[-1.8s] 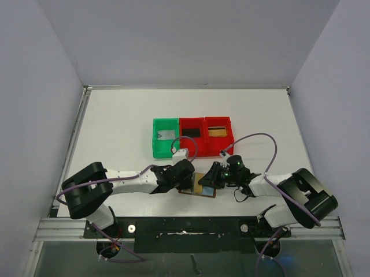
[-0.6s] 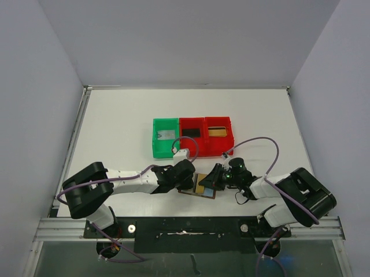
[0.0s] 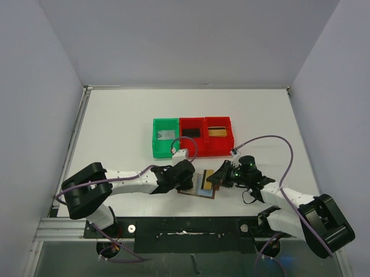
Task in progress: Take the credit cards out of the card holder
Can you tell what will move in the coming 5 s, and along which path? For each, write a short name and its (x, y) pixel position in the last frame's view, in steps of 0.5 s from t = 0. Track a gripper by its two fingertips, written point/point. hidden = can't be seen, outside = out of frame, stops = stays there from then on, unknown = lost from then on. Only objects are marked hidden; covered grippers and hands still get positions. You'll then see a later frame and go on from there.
gold card with black stripe: (208, 179) (213, 158) (227, 138) (223, 135) (218, 132) (215, 132) hidden hidden hidden hidden hidden
robot's left gripper: (192, 184)/(192, 184) (188, 177)/(193, 176) (173, 182)/(181, 182) (155, 167)/(170, 165) (138, 163)/(154, 160) (134, 161)/(150, 159) stops
robot's right gripper: (207, 180)/(207, 180) (213, 159)/(213, 159) (228, 139)/(228, 139) (225, 138)/(225, 138) (223, 129)/(223, 129) (220, 127)/(220, 127) (219, 127)/(219, 127) (220, 130)/(220, 129) (220, 134)/(221, 128) (219, 135)/(221, 127) (218, 130)/(221, 121)

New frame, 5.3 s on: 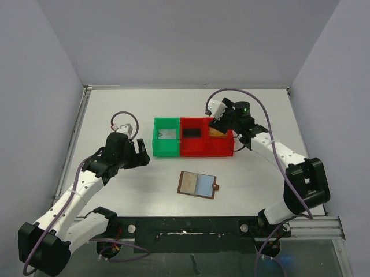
robot's left gripper: (134, 160)/(149, 158) (133, 160)/(149, 158) (132, 160)/(147, 157) (137, 160)/(150, 154) (142, 159)/(154, 154) (141, 156)/(154, 152) (140, 158)/(153, 154) (150, 166)/(160, 162) (169, 175)/(178, 173) (176, 180)/(182, 179) (180, 183)/(184, 182)
robot's right gripper: (217, 121)/(225, 108) (218, 120)/(236, 120) (198, 152)/(215, 155) (181, 165)/(196, 167) (191, 173)/(200, 175) (191, 177)/(199, 179) (191, 179)/(196, 180) (194, 180)/(194, 180) stops

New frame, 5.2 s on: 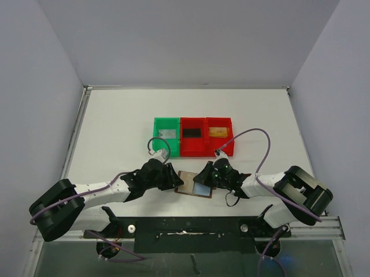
robot's left gripper: (180, 183)/(183, 183) (176, 180)/(180, 179) (170, 177)/(174, 176) (170, 178)/(174, 177) (170, 179)/(174, 177) (170, 179)/(175, 178) (174, 183)/(178, 182) (175, 185)/(179, 184) (177, 184)/(179, 183) (181, 184)/(183, 183) (182, 184)/(184, 183)
robot's right gripper: (195, 179)/(195, 179) (191, 178)/(194, 179) (191, 175)/(197, 176) (191, 177)/(198, 177) (188, 177)/(195, 177) (191, 176)/(191, 177) (190, 176)/(190, 176) stops

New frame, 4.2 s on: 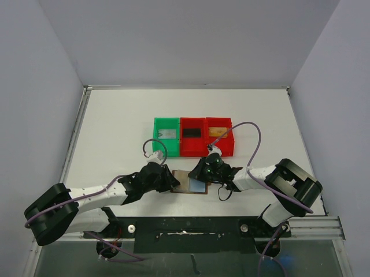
robot's left gripper: (177, 184)/(180, 183) (181, 184)/(184, 184) (184, 182)/(186, 181) (192, 184)/(197, 184) (192, 182)/(198, 182) (186, 183)/(193, 182) (187, 184)/(194, 183) (190, 185)/(197, 183) (188, 184)/(194, 182) (190, 185)/(194, 184) (193, 187)/(194, 186)
robot's right gripper: (189, 176)/(189, 176) (189, 176)/(189, 176) (193, 168)/(200, 169) (204, 172)/(213, 174) (204, 173)/(210, 175) (199, 178)/(201, 179) (202, 182)/(204, 182) (203, 181)/(206, 182) (199, 177)/(201, 178) (202, 180)/(204, 181) (202, 180)/(203, 181)

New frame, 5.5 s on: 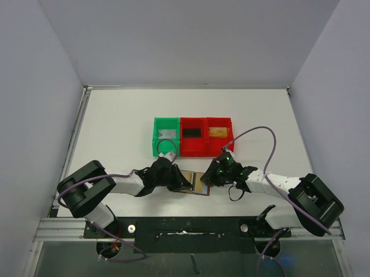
gold card with black stripe: (198, 182) (197, 182) (196, 182) (196, 182) (196, 182) (197, 182) (197, 182) (194, 181) (190, 178) (190, 171) (192, 168)
robot's left gripper: (192, 186)/(192, 186) (190, 185)/(191, 185) (191, 184)/(192, 183) (190, 183)/(190, 183) (190, 183)/(192, 182) (192, 184)/(194, 183) (193, 183)/(193, 183) (191, 182)/(191, 182) (187, 179)/(187, 179) (187, 171)/(187, 171) (187, 171)/(187, 171)
robot's right gripper: (201, 180)/(203, 181) (201, 180)/(203, 181) (200, 180)/(202, 181) (201, 179)/(203, 180) (201, 180)/(202, 181) (200, 180)/(202, 181) (200, 180)/(202, 181) (202, 179)/(204, 180) (200, 167)/(210, 170) (204, 158)/(215, 163) (205, 157)/(210, 160)

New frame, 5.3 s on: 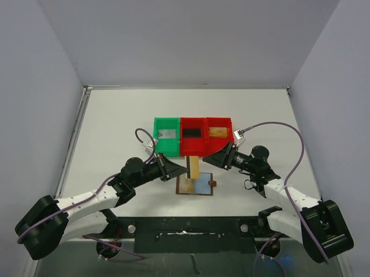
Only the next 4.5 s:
gold card with black stripe: (193, 167) (194, 165) (195, 164) (195, 163) (200, 157) (205, 151) (220, 147) (227, 144) (224, 129) (217, 129)
robot's left gripper: (188, 169)/(188, 169) (189, 167)/(189, 167) (190, 167)/(190, 167) (190, 166)/(190, 166) (189, 166)/(189, 166) (182, 166)/(188, 164) (162, 159)/(174, 158) (123, 151)/(138, 147) stops
robot's right gripper: (203, 159)/(206, 160) (200, 163)/(201, 163) (198, 165)/(198, 164) (198, 165)/(198, 165) (195, 163)/(195, 163) (201, 155)/(201, 155) (221, 149)/(221, 149) (230, 145)/(230, 145) (227, 129)/(227, 129) (221, 127)/(221, 127)

